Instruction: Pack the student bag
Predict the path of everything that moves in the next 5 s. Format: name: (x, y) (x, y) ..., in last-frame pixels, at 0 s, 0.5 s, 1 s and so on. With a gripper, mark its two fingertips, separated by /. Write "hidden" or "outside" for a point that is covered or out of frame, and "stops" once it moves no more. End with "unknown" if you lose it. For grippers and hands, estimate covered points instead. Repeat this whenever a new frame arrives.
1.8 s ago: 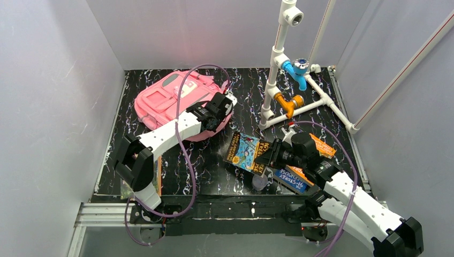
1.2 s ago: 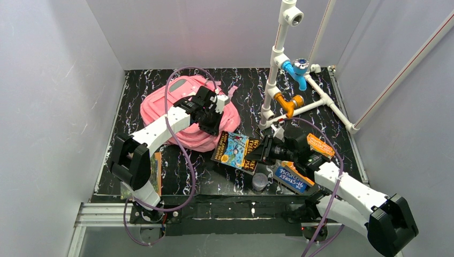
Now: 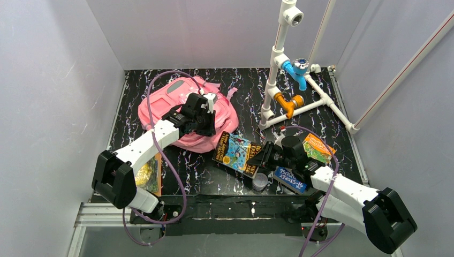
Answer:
pink backpack: (189, 114) (189, 115) (189, 115) (188, 114) (186, 115) (181, 118) (179, 118) (181, 124) (185, 131) stops
black book with blue picture: (238, 154) (241, 155) (242, 155) (242, 156) (239, 157) (225, 156) (216, 153) (207, 142) (200, 132) (196, 126) hidden
robot's left gripper: (214, 133)/(216, 133) (219, 127)/(221, 128) (220, 134)/(226, 137) (218, 130)/(221, 131) (209, 118)/(210, 118) (199, 112)/(200, 113) (195, 110)/(196, 111) (193, 111)/(194, 112) (194, 114)/(196, 115) stops
robot's right gripper: (248, 161)/(250, 162) (249, 162)/(251, 164) (249, 162)/(251, 164) (249, 162)/(251, 163) (247, 161)/(249, 163) (230, 160)/(232, 162) (222, 158)/(224, 160) (213, 151)/(215, 152) (204, 126)/(206, 128) (198, 122)/(199, 124) (198, 119)/(205, 125)

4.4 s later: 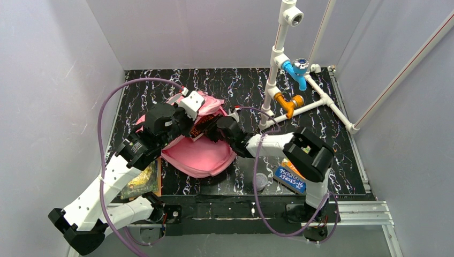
white pipe frame with taps: (294, 84) (297, 85) (299, 87) (302, 89) (304, 90) (302, 91) (299, 92) stops
robot's left gripper: (197, 115)/(198, 116) (198, 115)/(199, 117) (197, 112)/(199, 113) (204, 120)/(206, 120) (206, 125)/(208, 126) (206, 125)/(208, 126) (206, 127)/(208, 128) stops
robot's right gripper: (197, 125)/(199, 127) (198, 120)/(200, 122) (203, 125)/(215, 131) (243, 147)/(261, 148) (269, 158)/(289, 158) (248, 157)/(266, 151) (241, 148)/(259, 142) (239, 160)/(255, 155) (236, 177)/(249, 170) (245, 196)/(252, 186) (255, 152)/(274, 148)

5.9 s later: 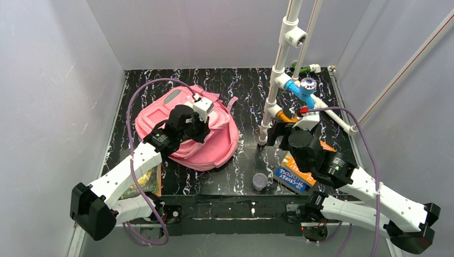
orange Treehouse book: (309, 160) (309, 160) (309, 160) (309, 160) (309, 160) (308, 159) (308, 159) (306, 158) (306, 155) (301, 156) (279, 160)
white pipe frame with taps: (299, 94) (296, 91) (293, 86) stops
robot's left gripper: (209, 129)/(210, 130) (209, 130)/(210, 130) (209, 130)/(210, 130) (209, 130)/(210, 131) (209, 131)/(210, 132) (210, 132)/(211, 133) (211, 133)/(213, 134) (213, 135)/(214, 136) stops
robot's right gripper: (269, 129)/(291, 130) (266, 118)/(288, 121) (266, 114)/(286, 118) (273, 131)/(293, 130) (293, 151)/(314, 159) (322, 151)/(335, 168) (333, 149)/(336, 167) (328, 141)/(331, 155) (332, 144)/(333, 146) (323, 140)/(324, 143) (302, 139)/(304, 141)

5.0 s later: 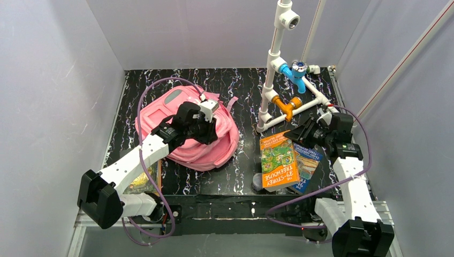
orange Treehouse book: (279, 160) (268, 158) (266, 149) (265, 150) (248, 150) (233, 131) (228, 125) (229, 130) (234, 137) (244, 145) (253, 149)
robot's left gripper: (214, 136)/(217, 138) (223, 136)/(238, 132) (241, 146)/(250, 134) (253, 144)/(256, 137) (238, 143)/(239, 141) (216, 122)/(217, 119) (216, 120)/(216, 117) (215, 125)/(215, 122) (216, 134)/(217, 127) (207, 134)/(221, 133) (210, 150)/(222, 158)
robot's right gripper: (285, 134)/(287, 136) (276, 131)/(277, 134) (277, 123)/(276, 126) (275, 125)/(274, 128) (262, 132)/(265, 143) (251, 147)/(254, 157) (243, 143)/(242, 153) (243, 135)/(241, 144) (240, 145)/(239, 147) (257, 153)/(256, 155) (257, 161)/(258, 164)

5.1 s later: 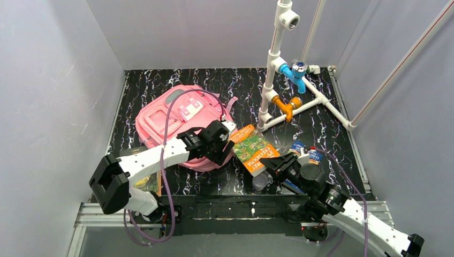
pink backpack: (187, 128) (187, 128) (186, 127) (187, 127) (188, 129) (189, 131) (190, 133) (193, 136) stops
orange Treehouse book: (255, 150) (256, 153) (242, 159) (227, 153) (212, 149) (194, 144) (190, 145) (184, 140) (180, 138) hidden hidden
robot's left gripper: (210, 150)/(223, 159) (208, 144)/(210, 146) (201, 128)/(203, 129) (203, 126)/(204, 127) (207, 131)/(208, 132) (208, 132)/(209, 133) (208, 132)/(209, 133) (208, 132)/(210, 133) (207, 131)/(208, 132) (203, 131)/(204, 132) (202, 129)/(203, 130)
robot's right gripper: (261, 159)/(261, 162) (265, 165)/(266, 168) (248, 164)/(250, 166) (238, 160)/(239, 162) (220, 154)/(221, 156) (198, 150)/(199, 152) (195, 151)/(197, 153) (189, 145)/(190, 147) (184, 143)/(185, 145) (177, 144)/(187, 151) (194, 153)/(199, 154)

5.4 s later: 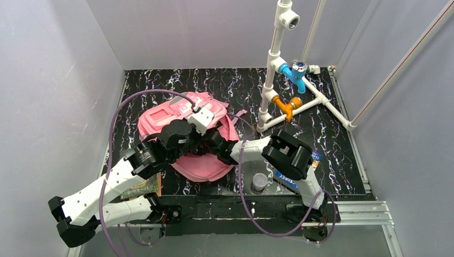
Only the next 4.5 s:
blue Treehouse book: (298, 168) (298, 168) (298, 168) (298, 168) (297, 167) (275, 154) (270, 150) stops
robot's left gripper: (201, 130)/(203, 131) (202, 129)/(203, 130) (202, 134)/(203, 135) (204, 139)/(205, 140) (204, 139)/(217, 147) (235, 143)/(249, 154) (249, 146)/(261, 155) (248, 144)/(263, 153) (253, 152)/(263, 157) (259, 148)/(264, 150)
robot's right gripper: (184, 147)/(184, 147) (200, 152)/(208, 152) (242, 158)/(249, 157) (286, 155)/(294, 159) (300, 153)/(314, 165) (299, 160)/(314, 174) (277, 147)/(286, 155) (277, 153)/(287, 161) (275, 159)/(284, 166) (275, 162)/(279, 166)

